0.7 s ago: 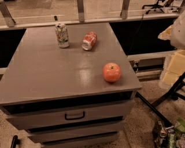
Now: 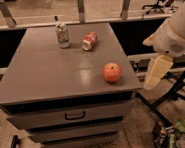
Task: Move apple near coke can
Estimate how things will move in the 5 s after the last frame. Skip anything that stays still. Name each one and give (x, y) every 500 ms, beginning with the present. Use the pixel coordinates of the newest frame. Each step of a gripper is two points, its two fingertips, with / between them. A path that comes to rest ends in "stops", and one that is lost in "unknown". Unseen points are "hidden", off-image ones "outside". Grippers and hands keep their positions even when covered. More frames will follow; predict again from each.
red apple: (112, 73) (112, 73) (112, 73) (111, 73) (111, 73) (109, 68) (105, 53) (103, 39) (106, 33) (107, 38) (105, 40)
robot gripper: (147, 87)/(143, 43) (124, 90)/(121, 52) (115, 91)/(112, 57) (113, 89)/(110, 59) (111, 85)/(109, 62) (109, 78)/(107, 60) (106, 62)/(103, 45) (104, 47)/(101, 32) (106, 41)/(104, 27) (106, 45)/(105, 31) (104, 47)/(103, 34)

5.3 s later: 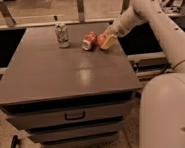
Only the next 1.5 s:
robot gripper: (103, 48)/(102, 35) (104, 49)/(103, 30) (104, 50)/(104, 26) (105, 50)/(104, 22)

